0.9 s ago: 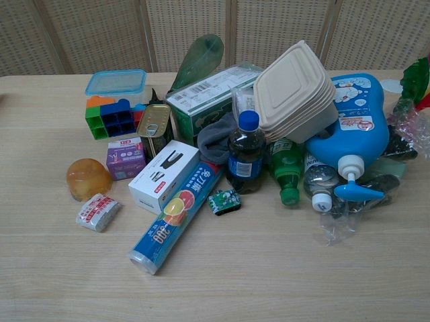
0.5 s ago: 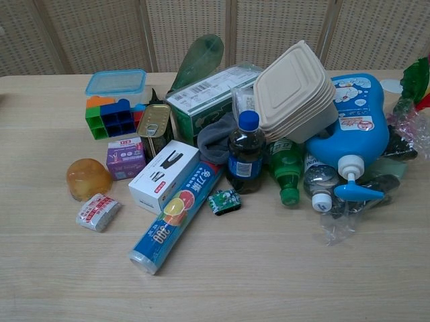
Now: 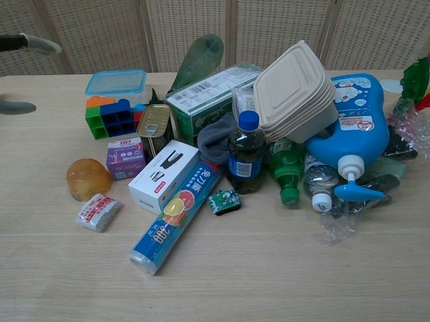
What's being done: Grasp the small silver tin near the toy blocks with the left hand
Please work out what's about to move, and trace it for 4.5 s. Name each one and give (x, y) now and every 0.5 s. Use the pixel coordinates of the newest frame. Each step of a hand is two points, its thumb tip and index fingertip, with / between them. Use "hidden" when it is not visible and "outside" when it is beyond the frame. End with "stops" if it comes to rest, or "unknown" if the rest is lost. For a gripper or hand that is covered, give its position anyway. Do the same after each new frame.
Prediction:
small metal tin with pull tab: (156, 131) (156, 131) (156, 131) (156, 131) (156, 131) (156, 131) (156, 131) (159, 129) (152, 118) (148, 111)
green box with white label: (212, 102) (212, 102) (212, 102) (216, 101) (218, 100) (218, 100) (219, 99) stops
five-fingered robot hand: (35, 108)/(60, 50) (82, 129)/(128, 78) (119, 139)/(164, 96) (144, 148)/(189, 105) (141, 147)/(188, 106) (137, 152)/(182, 113) (147, 153)/(187, 118) (155, 150)/(180, 131) (149, 135)/(171, 118) (145, 126)/(166, 109)

